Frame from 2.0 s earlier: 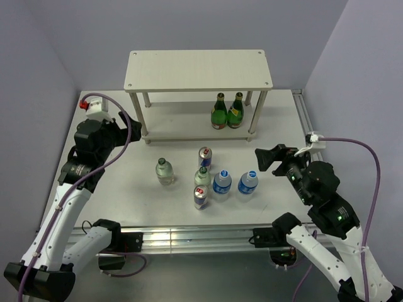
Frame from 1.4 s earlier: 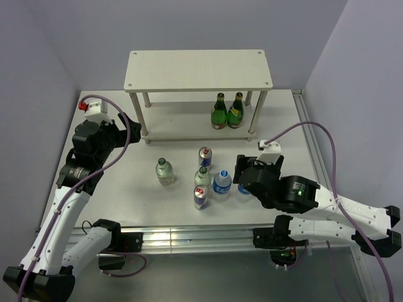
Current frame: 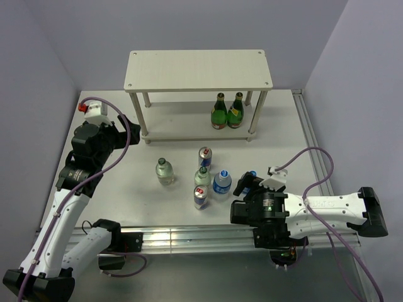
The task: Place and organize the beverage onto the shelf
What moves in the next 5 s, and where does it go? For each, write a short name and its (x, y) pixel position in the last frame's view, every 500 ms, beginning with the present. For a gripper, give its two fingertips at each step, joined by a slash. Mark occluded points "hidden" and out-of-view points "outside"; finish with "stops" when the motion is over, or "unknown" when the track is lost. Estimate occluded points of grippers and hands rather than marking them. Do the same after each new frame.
blue-label plastic bottle: (247, 185) (248, 184) (250, 175) (250, 143) (250, 104) (249, 64) (250, 47) (250, 43) stops
robot's left gripper: (117, 129)/(139, 126) (117, 129)/(139, 126) (117, 129)/(139, 126) (117, 129)/(139, 126) (116, 129)/(139, 126) (116, 129)/(139, 126) (109, 129)/(131, 124) stops
robot's right gripper: (241, 180)/(263, 188) (240, 178)/(261, 185) (245, 175)/(258, 179) (246, 131)/(262, 135) (260, 61)/(279, 66) (254, 22)/(273, 27) (246, 37)/(262, 40) (240, 30)/(266, 38) (240, 44)/(266, 52) (226, 119)/(252, 122) (215, 177)/(238, 177)

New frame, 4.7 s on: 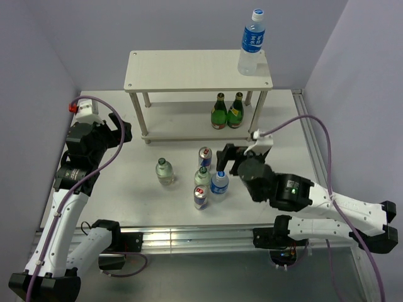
blue-label plastic bottle: (219, 184) (219, 184) (220, 184) (224, 169) (229, 128) (231, 54) (232, 52) (232, 48) (232, 43) stops
robot's right gripper: (219, 151)/(243, 151) (216, 180)/(238, 181) (209, 183)/(231, 183) (217, 177)/(230, 178) (227, 119)/(244, 120) (224, 41)/(244, 44) (226, 45)/(243, 47) (226, 39)/(249, 44) (226, 36)/(249, 42) (226, 61)/(250, 67) (200, 158)/(221, 153)

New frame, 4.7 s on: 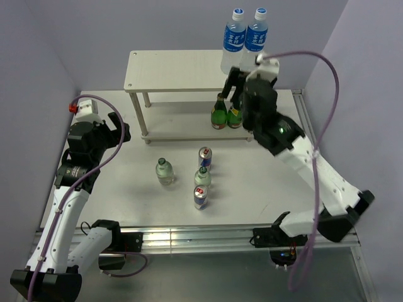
Red Bull can: (201, 197) (201, 197) (201, 197) (201, 197) (202, 194) (197, 187) (192, 123) (180, 60) stops
robot's right gripper: (227, 80)/(250, 85) (194, 190)/(215, 182) (196, 206)/(217, 200) (191, 202)/(210, 197) (195, 192)/(208, 190) (188, 192)/(203, 189) (183, 137)/(200, 133) (167, 58)/(186, 57) (173, 63)/(189, 60) (171, 59)/(186, 56) (166, 62)/(191, 57)

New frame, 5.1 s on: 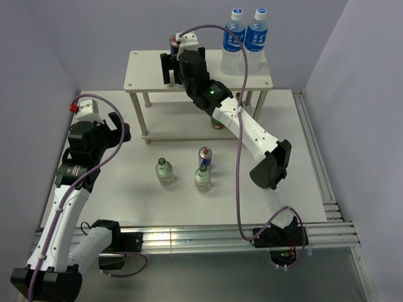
clear glass bottle: (165, 172) (165, 172) (165, 172) (165, 172) (165, 172) (165, 172) (165, 172) (165, 156) (165, 135) (164, 120) (162, 113)
robot's left gripper: (105, 131)/(128, 125) (104, 131)/(126, 125) (121, 136)/(144, 133) (143, 166)/(166, 163) (155, 181)/(178, 180) (153, 177)/(174, 175) (160, 170)/(176, 169) (162, 166)/(177, 166) (159, 136)/(175, 135) (159, 121)/(174, 119) (156, 117)/(171, 115)
robot's right gripper: (167, 68)/(191, 64) (174, 79)/(198, 75) (186, 133)/(212, 126) (205, 171)/(228, 165) (222, 173)/(243, 169) (224, 176)/(245, 173) (224, 177)/(245, 174) (226, 178)/(247, 175) (228, 178)/(249, 175) (231, 177)/(252, 175) (232, 177)/(253, 175)

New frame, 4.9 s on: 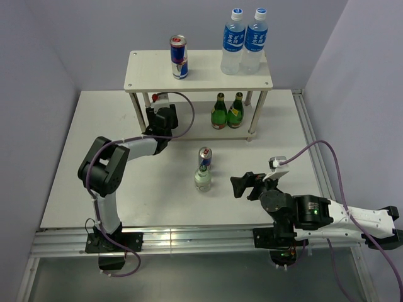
clear glass bottle: (203, 179) (203, 179) (203, 179) (203, 179) (203, 179) (203, 179) (200, 179) (190, 174) (175, 154) (179, 126) (181, 114)
robot's left gripper: (156, 117)/(171, 115) (153, 120)/(173, 117) (154, 139)/(175, 136) (169, 187)/(189, 190) (187, 188)/(207, 195) (195, 179)/(215, 185) (200, 173)/(215, 177) (187, 177)/(202, 182) (166, 154)/(182, 156) (177, 123)/(192, 124) (175, 116)/(190, 117)

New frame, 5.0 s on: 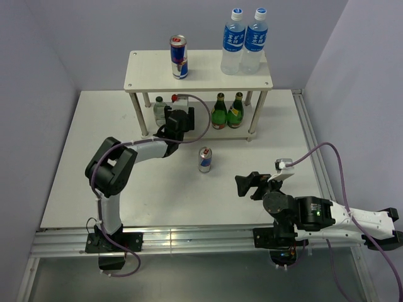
robot's left gripper: (175, 116)/(190, 117) (174, 113)/(192, 114) (172, 127)/(192, 128) (173, 163)/(193, 166) (193, 174)/(211, 181) (201, 162)/(217, 167) (200, 156)/(212, 159) (186, 130)/(199, 132) (150, 72)/(167, 71) (154, 68)/(169, 69) (153, 67)/(167, 67)

